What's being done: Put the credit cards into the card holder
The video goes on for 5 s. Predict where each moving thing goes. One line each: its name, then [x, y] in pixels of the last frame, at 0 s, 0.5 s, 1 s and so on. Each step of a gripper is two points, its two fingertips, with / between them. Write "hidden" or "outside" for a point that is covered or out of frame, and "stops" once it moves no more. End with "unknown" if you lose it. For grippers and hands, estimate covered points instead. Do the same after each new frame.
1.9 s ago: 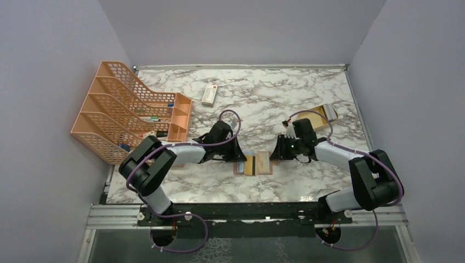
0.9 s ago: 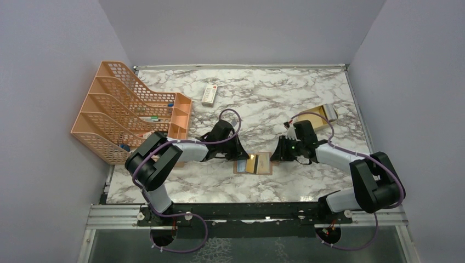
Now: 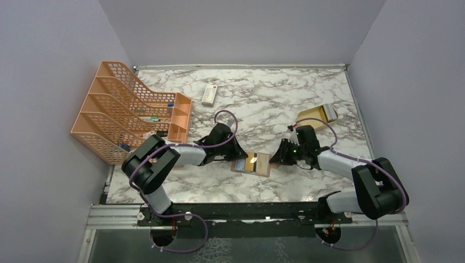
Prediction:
gold credit card with dark stripe: [251, 162] [252, 163] [255, 164] [255, 165] [256, 165] [256, 165] [256, 165] [256, 165] [260, 166] stops
robot's left gripper: [247, 155]/[247, 155] [249, 156]/[249, 156] [252, 158]/[252, 158] [249, 157]/[256, 154] [251, 159]/[258, 157] [255, 162]/[262, 159] [249, 162]/[259, 160] [251, 162]/[260, 160] [254, 165]/[263, 163] [255, 164]/[264, 162] [242, 154]/[253, 151]

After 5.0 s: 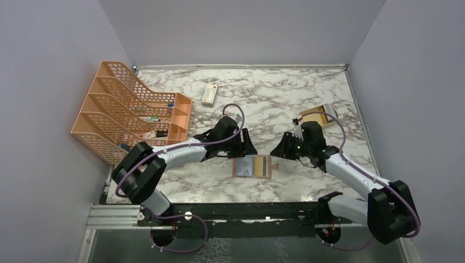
robot's left gripper: [245, 155]/[256, 152] [233, 158]/[242, 155] [234, 160]/[243, 156] [234, 160]/[243, 156] [235, 161]/[243, 157] [236, 162]/[245, 158] [235, 161]/[244, 157] [235, 161]/[244, 157] [237, 162]/[246, 158] stops
robot's right gripper: [271, 153]/[275, 154] [258, 159]/[261, 159] [254, 162]/[257, 162] [251, 164]/[253, 164] stops

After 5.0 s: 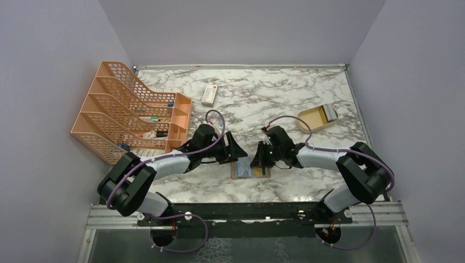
robot's right gripper: [251, 165]/[252, 165] [251, 165]/[252, 165] [251, 165]/[252, 165] [252, 165]/[252, 165] [252, 165]/[252, 165] [252, 164]/[255, 164] [256, 154]/[260, 154] [255, 164]/[257, 164] stops

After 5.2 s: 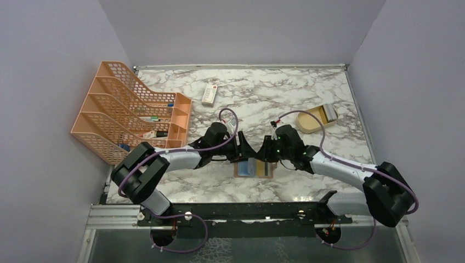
robot's left gripper: [250, 158]/[257, 155] [259, 159]/[267, 157] [248, 154]/[262, 151] [228, 139]/[246, 144] [213, 139]/[232, 149] [209, 140]/[228, 150] [207, 139]/[226, 148] stops
robot's right gripper: [256, 156]/[259, 156] [276, 138]/[280, 138] [276, 120]/[284, 119] [294, 100]/[306, 100] [314, 107]/[326, 106] [324, 113]/[334, 111] stops

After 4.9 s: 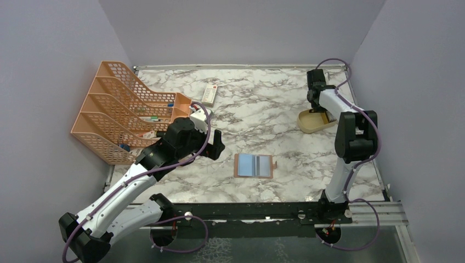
gold credit card with dark stripe: hidden hidden hidden hidden hidden [284, 121] [254, 155] [257, 159] [257, 163] stops
robot's left gripper: [204, 137]/[224, 146] [204, 137]/[223, 145] [204, 137]/[224, 146] [205, 137]/[224, 146] [210, 142]/[223, 147] [229, 153]/[229, 153] [237, 158]/[237, 158] [239, 162]/[239, 162] [239, 168]/[239, 168] stops
robot's right gripper: [325, 111]/[334, 110] [327, 112]/[333, 111] [328, 110]/[331, 109] [324, 110]/[325, 110] [316, 107]/[316, 107] [286, 121]/[286, 121] [258, 151]/[259, 151] [261, 156]/[262, 156] [262, 159]/[262, 160] stops

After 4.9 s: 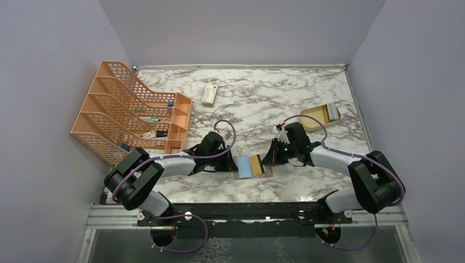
gold credit card with dark stripe: [256, 165] [255, 165] [254, 166] [255, 166] [255, 167] [255, 168] [255, 168] [251, 168] [248, 169] stops
robot's right gripper: [262, 163]/[262, 163] [261, 162]/[261, 162] [260, 164]/[260, 164] [260, 165]/[261, 165] [260, 165]/[261, 166] [262, 164]/[267, 165] [257, 164]/[262, 165] [252, 165]/[257, 166] [248, 166]/[253, 167] [249, 167]/[253, 167] [252, 139]/[258, 138]

